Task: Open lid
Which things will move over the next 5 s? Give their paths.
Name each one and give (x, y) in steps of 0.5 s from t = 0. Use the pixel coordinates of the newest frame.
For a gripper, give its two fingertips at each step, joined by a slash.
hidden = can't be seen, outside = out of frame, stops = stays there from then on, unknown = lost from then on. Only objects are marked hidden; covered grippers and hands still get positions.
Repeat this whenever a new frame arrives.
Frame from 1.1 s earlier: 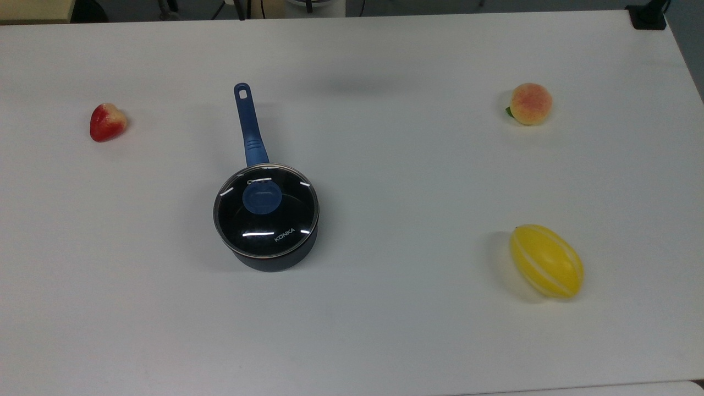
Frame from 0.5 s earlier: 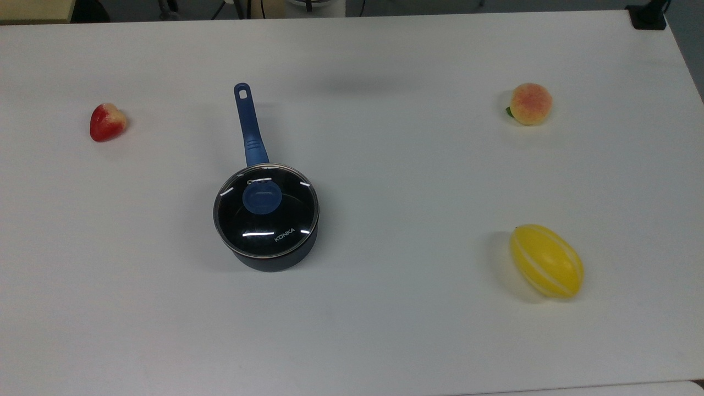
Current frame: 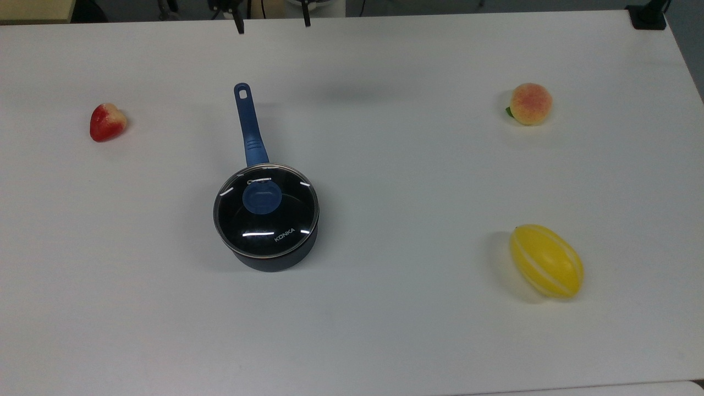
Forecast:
glass lid with blue knob: (265, 210) (265, 210) (265, 210) (265, 210) (265, 210) (265, 210) (264, 210) (264, 210) (258, 198) (248, 165) (236, 120)
gripper: (244, 29)/(305, 23) (240, 84)/(300, 83) (241, 139)/(301, 139) (234, 177)/(291, 183) (232, 188)/(288, 194) (230, 196)/(284, 202) (241, 202)/(279, 206) (241, 203)/(279, 207) (233, 192)/(272, 197) (222, 151)/(262, 158) (213, 108)/(253, 115)

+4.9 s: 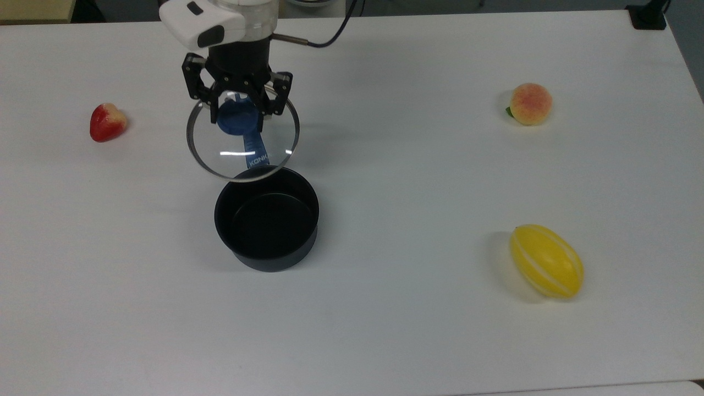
glass lid with blue knob: (243, 134) (215, 77) (200, 26) (209, 30) (221, 61) (242, 90) (271, 99) (283, 103) stops
gripper: (216, 120)/(257, 128) (186, 68)/(227, 72) (173, 21)/(209, 17) (186, 30)/(219, 24) (202, 61)/(232, 55) (219, 81)/(250, 79) (255, 90)/(285, 90) (258, 91)/(295, 92) (271, 74)/(317, 79) (297, 32)/(349, 42) outside

